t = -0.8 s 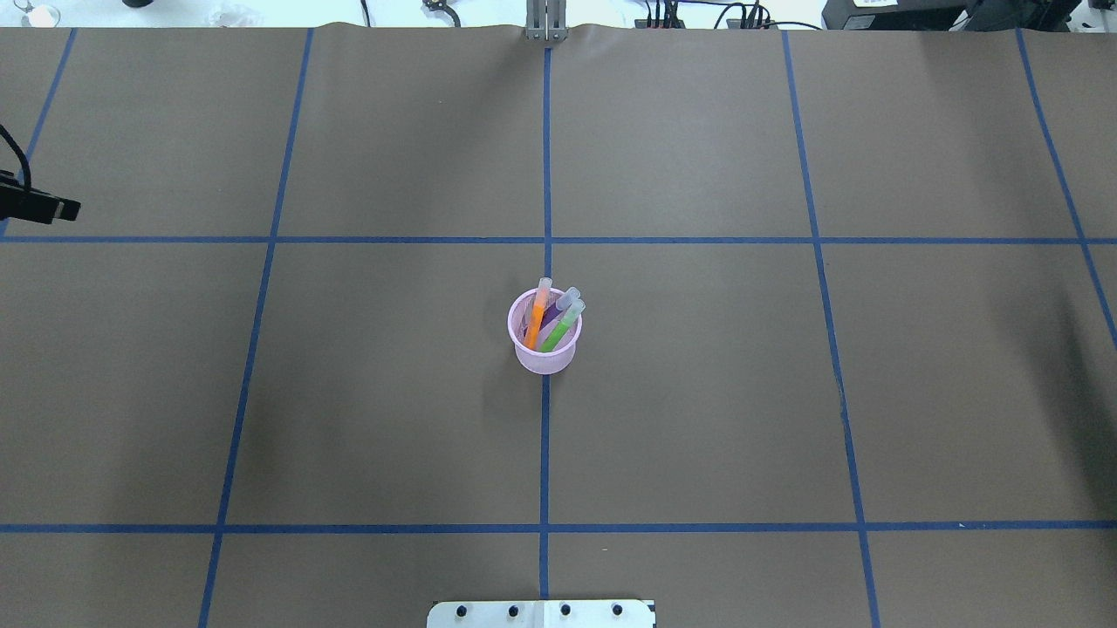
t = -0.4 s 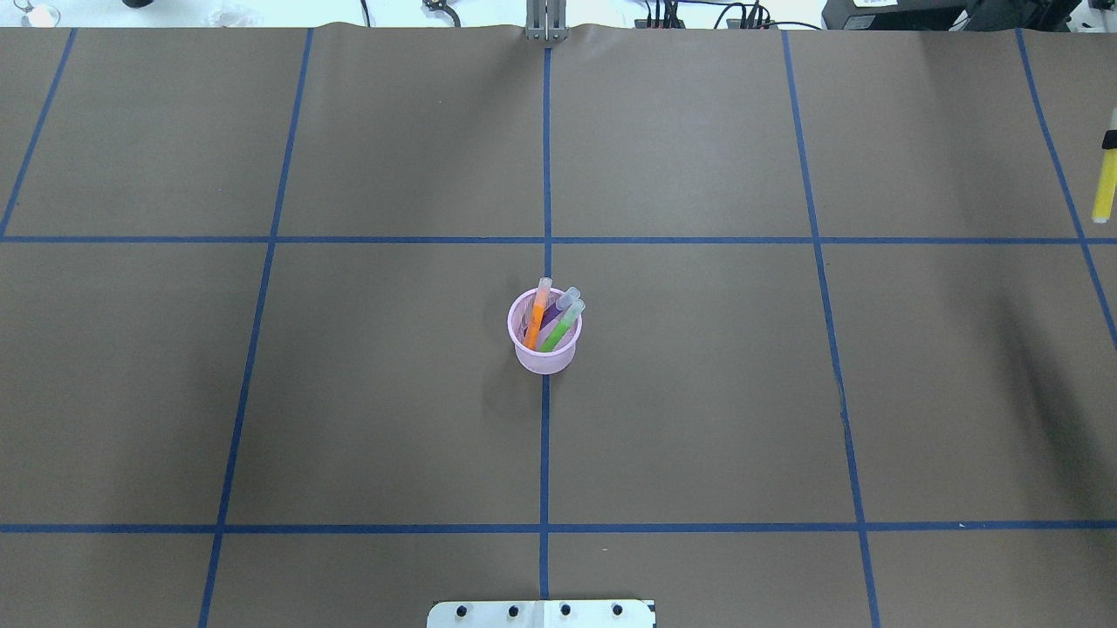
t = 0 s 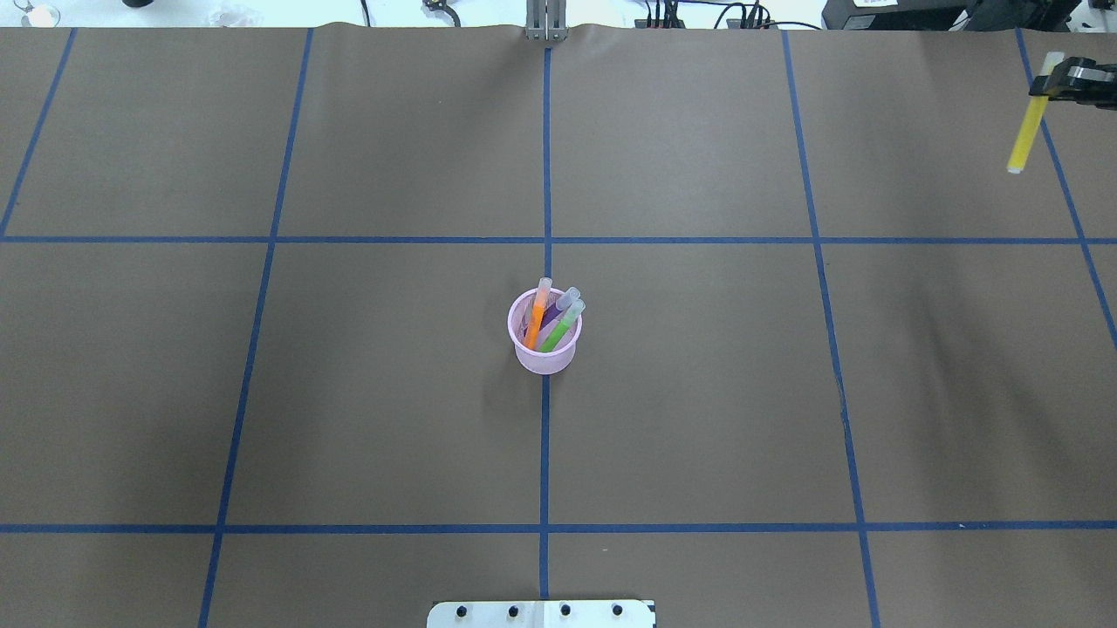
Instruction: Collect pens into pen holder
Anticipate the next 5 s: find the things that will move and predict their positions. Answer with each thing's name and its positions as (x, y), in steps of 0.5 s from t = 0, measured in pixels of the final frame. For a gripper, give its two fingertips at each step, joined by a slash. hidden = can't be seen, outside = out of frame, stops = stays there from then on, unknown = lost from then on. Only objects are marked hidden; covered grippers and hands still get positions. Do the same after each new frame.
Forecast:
yellow highlighter pen: (1035, 112) (895, 91) (755, 123) (643, 162) (597, 203) (556, 242) (544, 277) (525, 323) stops
robot's right gripper: (1032, 85)/(1043, 88) (900, 61)/(911, 65) (742, 90)/(754, 95) (631, 137)/(644, 141) (580, 177)/(594, 179) (549, 223)/(563, 223) (537, 241)/(564, 241) (507, 224)/(586, 228) (582, 157)/(654, 165) (755, 114)/(829, 110) (946, 138)/(1012, 117)

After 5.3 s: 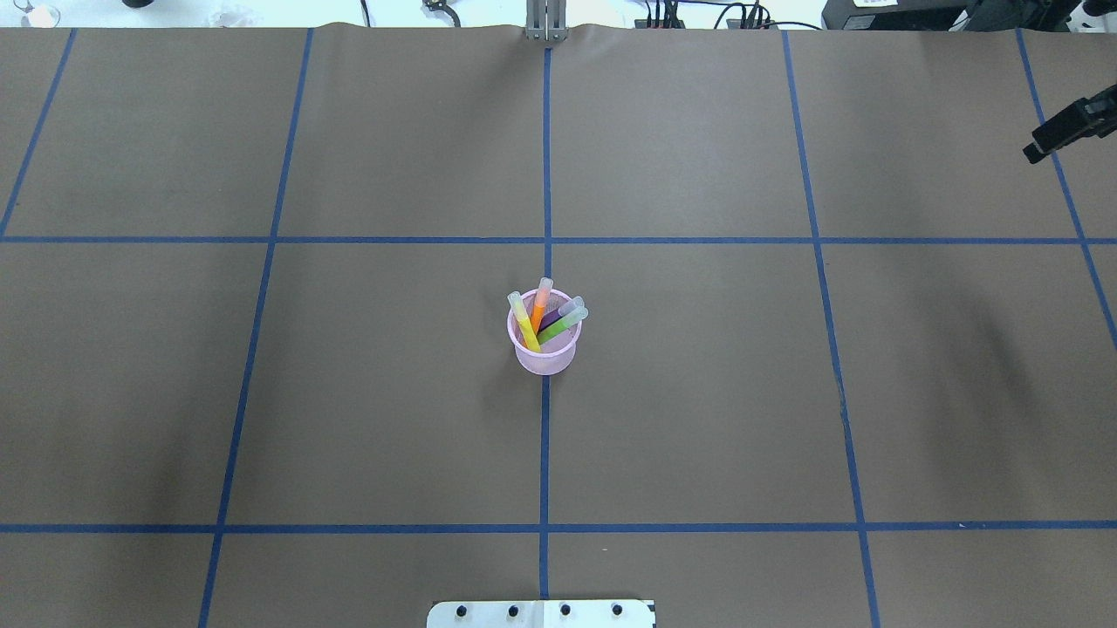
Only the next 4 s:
robot's right gripper: (1033, 159)/(1095, 135) outside outside outside stops

